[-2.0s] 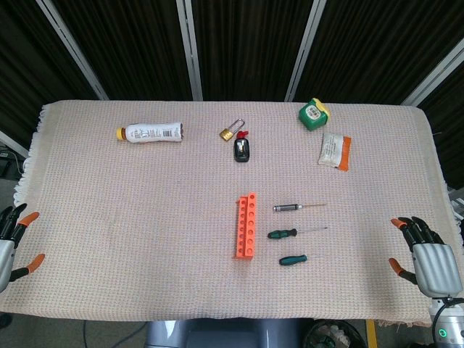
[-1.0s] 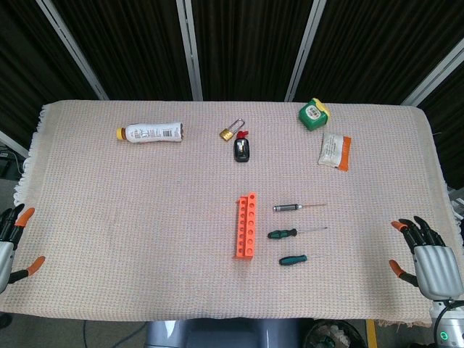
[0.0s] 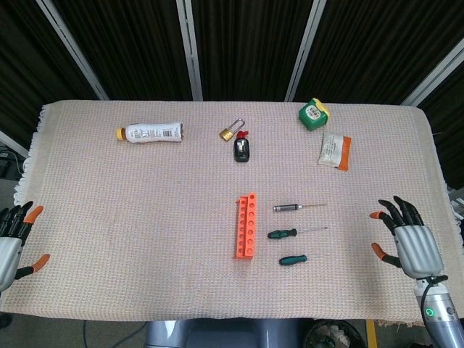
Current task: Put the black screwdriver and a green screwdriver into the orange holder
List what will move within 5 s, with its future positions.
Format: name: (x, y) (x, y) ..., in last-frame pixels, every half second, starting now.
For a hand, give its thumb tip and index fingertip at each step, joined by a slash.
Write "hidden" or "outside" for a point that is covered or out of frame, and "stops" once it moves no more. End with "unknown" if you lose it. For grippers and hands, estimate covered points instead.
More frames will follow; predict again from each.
black screwdriver: (296, 207) (296, 207) (296, 207) (296, 207) (296, 207) (296, 207) (296, 207) (295, 206) (291, 204) (286, 199) (283, 200)
left robot hand: (49, 255)/(42, 207) (50, 254)/(44, 206) (52, 251)/(47, 203) (51, 251)/(47, 203) (50, 252)/(46, 204) (51, 252)/(46, 204) (51, 252)/(47, 204) (52, 253)/(48, 205) (54, 253)/(49, 205) (64, 254)/(64, 206) (68, 254)/(70, 206)
right robot hand: (373, 244)/(370, 216) (324, 216)/(319, 197) (303, 205)/(297, 194) (295, 207)/(289, 199) (285, 209)/(281, 202) (280, 211)/(277, 204) (280, 211)/(277, 205) (280, 210)/(277, 204) (281, 207)/(277, 199) (283, 202)/(281, 194) (283, 202)/(283, 194)

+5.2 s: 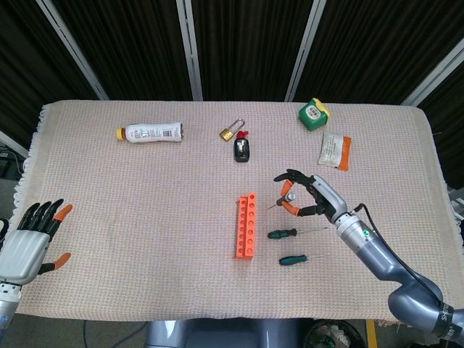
black screwdriver: (283, 201) (270, 215) (264, 215) (263, 214) (260, 216) (255, 219) (252, 220) (253, 217) stops
right robot hand: (283, 202)/(283, 194) (270, 217)/(269, 210) (263, 217)/(262, 209) (262, 216)/(261, 209) (258, 218)/(257, 211) (252, 222)/(250, 214) (248, 223)/(247, 216) (249, 221)/(247, 215) (250, 220)/(248, 216) (247, 223)/(244, 218) (247, 221)/(243, 214)

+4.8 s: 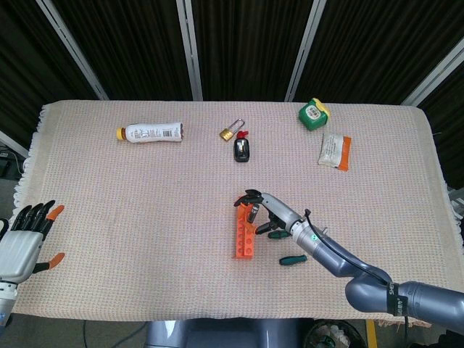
right robot hand: (245, 223)/(241, 216) (249, 217)/(245, 211) (251, 216)/(246, 210) (249, 219)/(244, 213) (244, 227)/(239, 220) (237, 224)/(233, 218) (255, 213)/(249, 199) (294, 206)/(289, 181) (318, 222)/(312, 202) (311, 234)/(305, 216) (291, 239)/(284, 223)

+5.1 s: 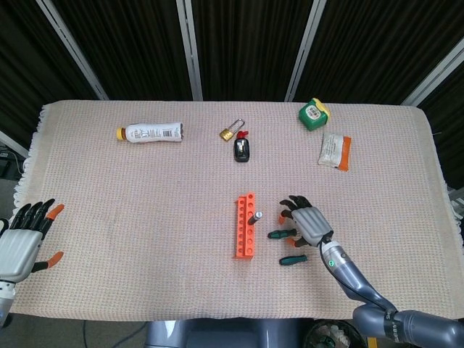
green and black screwdriver: (291, 233) (291, 233) (291, 233) (293, 232) (299, 227) (295, 206) (289, 188) (280, 184) (265, 187) (253, 191) (253, 190)
left robot hand: (62, 253)/(63, 206) (62, 253)/(63, 206) (62, 252)/(63, 206) (62, 254)/(63, 207) (62, 254)/(63, 207) (69, 259)/(72, 212) (77, 264)/(83, 217) (80, 267)/(88, 221) stops
right robot hand: (287, 239)/(281, 223) (279, 244)/(274, 229) (275, 241)/(270, 226) (278, 240)/(273, 228) (285, 233)/(281, 222) (292, 210)/(292, 198) (292, 191)/(294, 178) (280, 187)/(282, 174) (265, 190)/(266, 177) (253, 193)/(253, 181) (252, 192)/(253, 179)

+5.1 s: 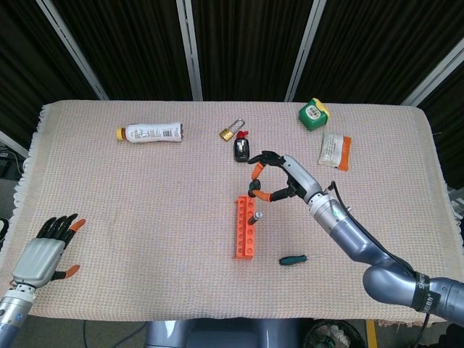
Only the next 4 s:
green and black screwdriver: (254, 189) (257, 191) (256, 193) (254, 196) (249, 199) (241, 202) stops
left robot hand: (79, 266)/(85, 220) (80, 267)/(86, 221) (78, 267)/(83, 221) (76, 268)/(82, 222) (77, 268)/(81, 222) (75, 267)/(79, 221) (69, 261)/(70, 215) (63, 258)/(62, 212) (68, 259)/(66, 212)
right robot hand: (253, 191)/(254, 178) (257, 192)/(257, 180) (256, 195)/(256, 182) (254, 198)/(254, 186) (252, 201)/(251, 188) (253, 198)/(251, 183) (278, 174)/(275, 161) (337, 193)/(336, 162) (384, 230)/(392, 190)

